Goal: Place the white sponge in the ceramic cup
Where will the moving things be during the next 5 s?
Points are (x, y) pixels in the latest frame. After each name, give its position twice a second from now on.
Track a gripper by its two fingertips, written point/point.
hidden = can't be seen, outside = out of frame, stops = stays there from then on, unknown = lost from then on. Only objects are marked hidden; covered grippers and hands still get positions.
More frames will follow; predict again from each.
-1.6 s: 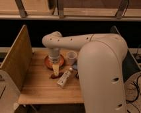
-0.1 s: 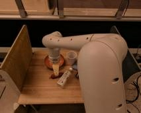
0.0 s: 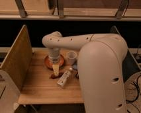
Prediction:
robot's right gripper: (56, 75)/(54, 63) (56, 75)/(54, 63) (59, 70)/(62, 58) (67, 65)/(75, 54) (70, 62)/(80, 53) (76, 60)/(88, 55) (76, 60)/(89, 56) (75, 63)/(88, 60) (75, 63)/(88, 60) (77, 64)/(90, 61) (74, 66)/(86, 62)

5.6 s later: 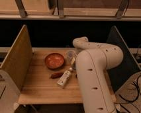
blue-grey sponge: (78, 65) (78, 65) (78, 65) (78, 65) (78, 66) (78, 66) (82, 62) (80, 57) (78, 54) (77, 55) (74, 54)
robot's right gripper: (72, 65)/(84, 62) (72, 65)/(82, 61) (72, 65)/(82, 62) (72, 66)/(82, 63) (73, 66)/(79, 64) (76, 64)/(77, 64) (82, 59)/(83, 58) (81, 52)/(82, 52) (78, 51)/(79, 50) (77, 52)/(77, 51) (73, 49)/(73, 49)

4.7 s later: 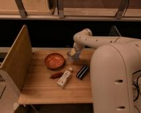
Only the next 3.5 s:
blue-grey sponge: (76, 55) (73, 53) stops
robot's right gripper: (75, 51)/(76, 51) (72, 48)/(72, 47) (68, 49)/(69, 48) (69, 46)/(70, 46) (71, 47)/(71, 46) (68, 50)/(73, 43) (68, 51)/(74, 42) (68, 51)/(74, 42)

